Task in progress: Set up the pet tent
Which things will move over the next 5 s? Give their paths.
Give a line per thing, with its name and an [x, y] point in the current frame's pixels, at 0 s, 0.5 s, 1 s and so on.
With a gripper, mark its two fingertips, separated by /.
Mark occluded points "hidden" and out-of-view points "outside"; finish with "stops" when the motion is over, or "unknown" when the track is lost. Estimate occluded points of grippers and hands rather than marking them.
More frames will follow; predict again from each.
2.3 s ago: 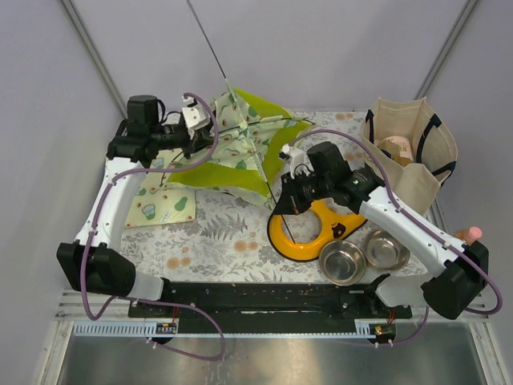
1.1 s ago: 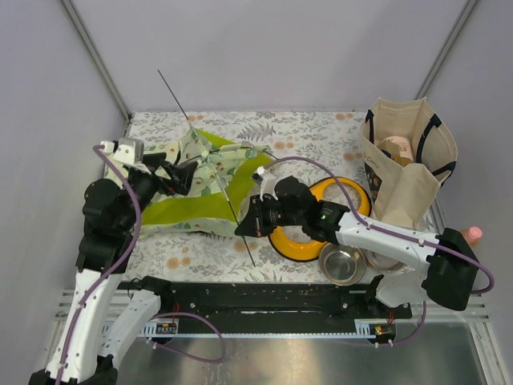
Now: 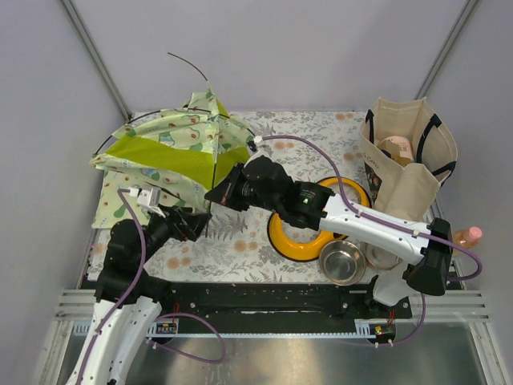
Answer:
green patterned pet tent: [178, 151] [177, 146] [178, 145] [179, 145] [172, 146] [166, 145] stops
robot's left gripper: [192, 208]/[210, 213] [199, 209]/[215, 210] [199, 203]/[204, 203] [204, 206]/[204, 206] [200, 217]/[200, 217] [198, 223]/[198, 223] [198, 228]/[198, 228] stops
robot's right gripper: [207, 195]/[207, 195] [202, 189]/[202, 189] [191, 193]/[191, 193] [192, 191]/[192, 191] [190, 176]/[190, 176] [193, 170]/[193, 170] stops

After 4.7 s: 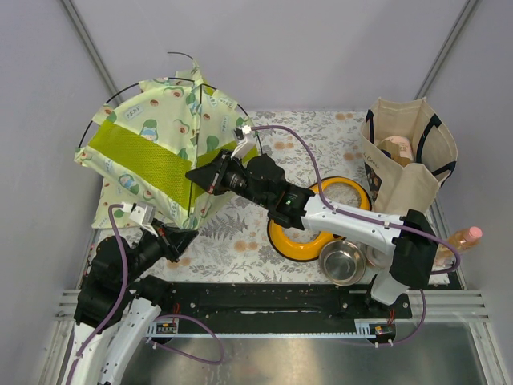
green patterned pet tent: [166, 147] [166, 147] [166, 147] [166, 147] [166, 148] [165, 150] [164, 153] [166, 156] [166, 158] [169, 160] [192, 182]
robot's left gripper: [197, 231]/[197, 231] [196, 231]/[196, 231] [196, 231]/[196, 231] [196, 232]/[196, 232] [196, 232]/[196, 232] [198, 232]/[198, 232] [199, 232]/[199, 232] [202, 234]/[202, 234] [203, 235]/[203, 235] [189, 233]/[202, 244] [172, 222]/[190, 227]
robot's right gripper: [189, 172]/[189, 172] [192, 172]/[192, 172] [191, 172]/[191, 172] [191, 173]/[191, 173] [190, 173]/[190, 173] [191, 180]/[191, 180] [195, 185]/[195, 185] [193, 189]/[193, 189] [190, 189]/[190, 189] [193, 195]/[193, 195] [210, 221]/[212, 220]

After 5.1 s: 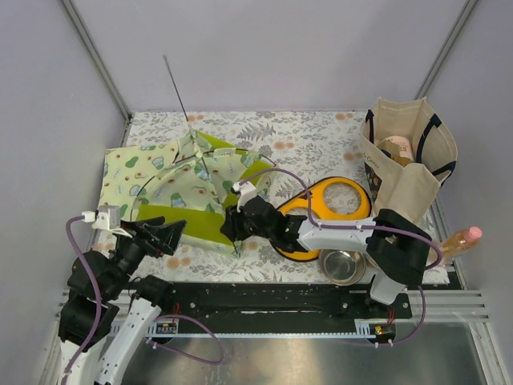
green patterned pet tent: [202, 191] [209, 190] [211, 189] [218, 175] [225, 175] [232, 180] [239, 184] [239, 184] [239, 184] [243, 176] [247, 160]
robot's left gripper: [164, 217]/[184, 219] [150, 203]/[175, 200] [145, 196]/[173, 193] [137, 192]/[167, 191] [142, 198]/[172, 202] [144, 199]/[174, 204] [137, 206]/[167, 209] [131, 216]/[161, 217] [132, 218]/[161, 219] [132, 219]/[161, 220] [130, 221]/[160, 226]
robot's right gripper: [221, 229]/[229, 225] [218, 198]/[239, 186] [220, 179]/[225, 175] [226, 168]/[226, 168] [233, 151]/[233, 151] [235, 159]/[246, 136] [223, 153]/[248, 140] [199, 179]/[220, 170] [197, 172]/[209, 167] [204, 162]/[204, 162] [216, 151]/[216, 151]

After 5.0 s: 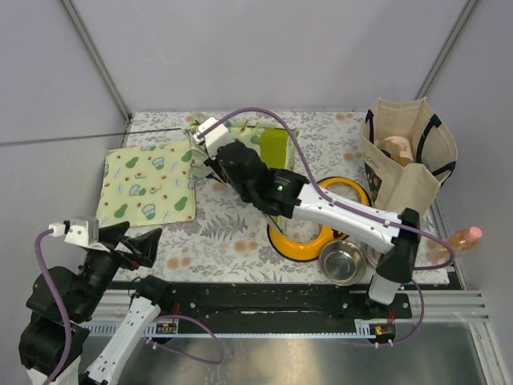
green patterned pet tent: [247, 159] [245, 171] [231, 149] [237, 138] [244, 138] [244, 138] [244, 138] [244, 139] [250, 143] [259, 145] [258, 145]
green patterned square mat: [148, 184] [148, 184] [148, 184] [148, 184] [148, 184] [148, 184] [148, 184] [148, 184] [147, 189] [145, 196] [144, 199]
robot's left gripper: [130, 221]/[160, 226] [150, 226]/[174, 246] [167, 256]/[178, 299] [171, 268]/[177, 317] [149, 232]/[168, 264] [157, 219]/[182, 226] [155, 218]/[180, 225] [148, 221]/[174, 226] [148, 217]/[175, 219] [196, 214]/[216, 212] [228, 200]/[245, 202]
robot's right gripper: [220, 152]/[220, 152] [250, 152]/[250, 152] [242, 131]/[242, 131] [241, 144]/[252, 120] [253, 152]/[272, 128] [210, 232]/[229, 221] [177, 258]/[192, 255] [169, 264]/[173, 264] [187, 268]/[187, 268] [216, 253]/[216, 253] [205, 233]/[205, 233]

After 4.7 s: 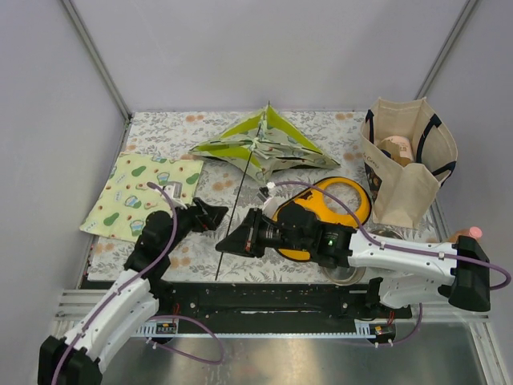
green patterned pet tent: [263, 147] [254, 143] [253, 146] [253, 149] [253, 149] [252, 148] [254, 150] [252, 156] [245, 158] [246, 157] [240, 149]
green patterned square mat: [144, 199] [144, 199] [144, 199] [144, 199] [144, 199] [144, 199] [144, 200] [140, 210] [133, 223] stops
robot's left gripper: [209, 208]/[227, 207] [240, 197]/[258, 202] [237, 190]/[259, 193] [244, 186]/[261, 189] [250, 180]/[260, 181] [249, 178]/[260, 179] [255, 178]/[255, 178] [248, 188]/[248, 188] [244, 189]/[244, 189] [250, 196]/[250, 196] [249, 205]/[249, 205]
robot's right gripper: [217, 247]/[217, 247] [200, 227]/[200, 227] [197, 226]/[197, 226] [199, 219]/[199, 219] [200, 220]/[200, 220] [201, 221]/[201, 221] [202, 224]/[202, 224] [212, 222]/[212, 222] [224, 229]/[224, 229] [239, 230]/[239, 230] [238, 203]/[238, 203]

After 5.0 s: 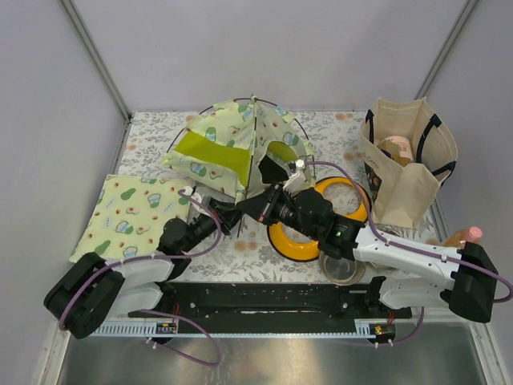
green patterned pet tent: [240, 149] [232, 145] [232, 145] [230, 145] [229, 145] [230, 145] [238, 146] [267, 151] [271, 163] [272, 160] [271, 159]
robot's left gripper: [249, 205]/[249, 205] [236, 207]/[236, 207] [233, 210]/[233, 210] [232, 214]/[232, 214] [231, 214]/[231, 214] [229, 212]/[229, 212] [230, 210]/[230, 210] [230, 215]/[230, 215] [231, 222]/[231, 222] stops
robot's right gripper: [238, 203]/[238, 203] [233, 185]/[233, 185] [225, 182]/[225, 182] [223, 179]/[223, 179] [216, 172]/[216, 172] [214, 168]/[214, 168] [212, 168]/[212, 168] [205, 187]/[205, 187] [217, 207]/[225, 204] [221, 219]/[228, 216] [216, 216]/[222, 213]

